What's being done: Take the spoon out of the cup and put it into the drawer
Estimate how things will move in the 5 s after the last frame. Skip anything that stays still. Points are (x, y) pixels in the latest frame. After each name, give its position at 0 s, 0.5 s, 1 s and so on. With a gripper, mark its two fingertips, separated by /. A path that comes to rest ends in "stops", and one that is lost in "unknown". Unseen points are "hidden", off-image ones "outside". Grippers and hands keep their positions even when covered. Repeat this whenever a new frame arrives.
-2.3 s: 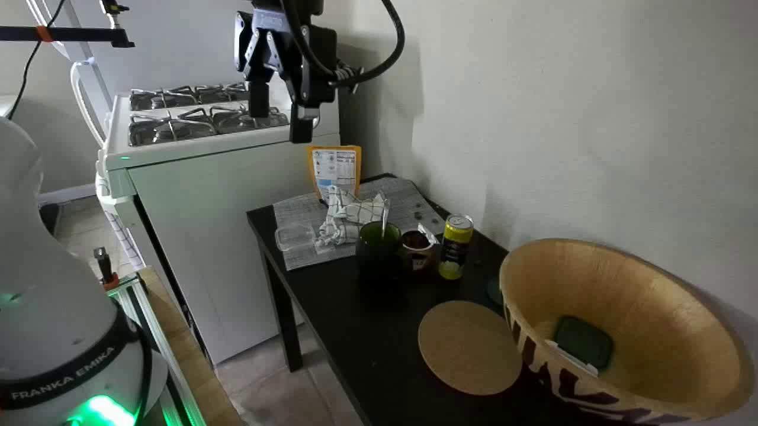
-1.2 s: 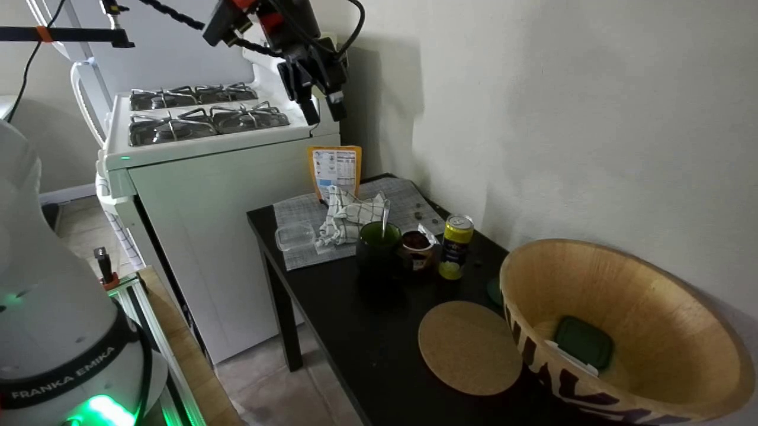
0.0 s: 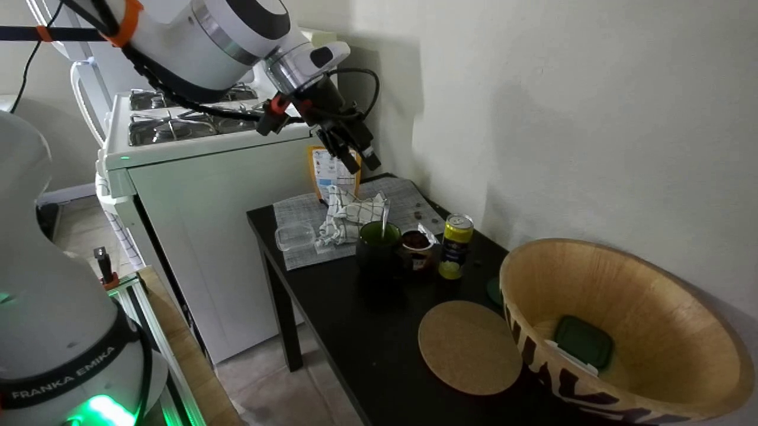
gripper: (377, 167)/(358, 171) (376, 188)/(355, 196) (394, 194)/(371, 201) (405, 206)/(384, 210) (403, 214)/(397, 215) (403, 200)/(401, 200) (384, 186)/(377, 180) (376, 186)/(373, 177) (388, 198)/(385, 188) (387, 207)/(384, 198) (385, 216)/(383, 211)

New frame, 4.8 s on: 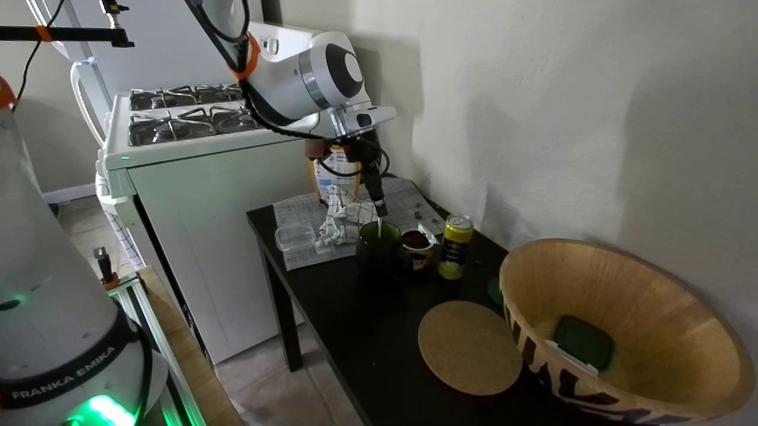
metal spoon: (379, 234) (381, 234) (373, 220) (402, 176) (477, 149) (547, 212) (570, 240) (575, 236) (575, 269) (563, 303) (574, 322)
gripper: (385, 214)/(383, 206) (385, 216)/(384, 214) (375, 194)/(375, 193) (387, 136)/(387, 136) (471, 85)/(470, 84) (542, 166)/(539, 163) (603, 175)/(599, 174) (577, 180)/(573, 179) (583, 217)/(578, 216) (560, 269)/(554, 267) (590, 197)/(551, 192)

